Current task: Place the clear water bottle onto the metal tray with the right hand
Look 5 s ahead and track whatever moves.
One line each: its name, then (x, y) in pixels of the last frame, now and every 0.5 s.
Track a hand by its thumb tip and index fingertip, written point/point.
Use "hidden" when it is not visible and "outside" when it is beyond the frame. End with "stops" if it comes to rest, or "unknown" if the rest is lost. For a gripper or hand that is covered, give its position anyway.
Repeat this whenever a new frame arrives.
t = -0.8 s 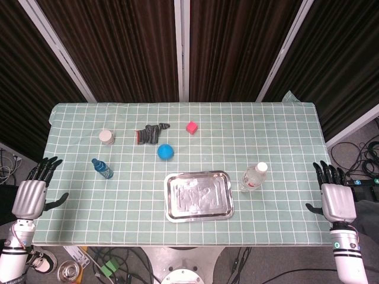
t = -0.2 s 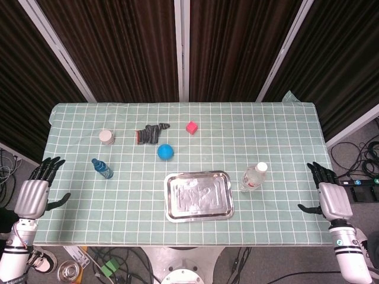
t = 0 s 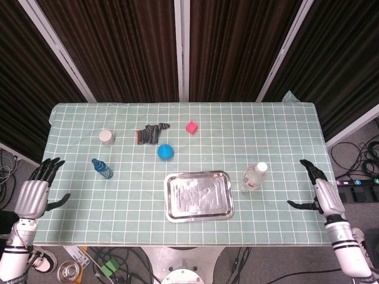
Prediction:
clear water bottle: (253, 178) (253, 178) (251, 177) (249, 170) (249, 159) (249, 163) (237, 170) (234, 170) (245, 172) (222, 180) (205, 187)
right robot hand: (287, 201)/(300, 160) (259, 188)/(262, 153) (245, 186)/(247, 166) (235, 179)/(237, 166) (234, 170)/(235, 156) (234, 173)/(235, 160) (223, 180)/(224, 167) (220, 180)/(221, 167) (231, 182)/(233, 169) (210, 190)/(211, 177) (194, 199)/(195, 184)

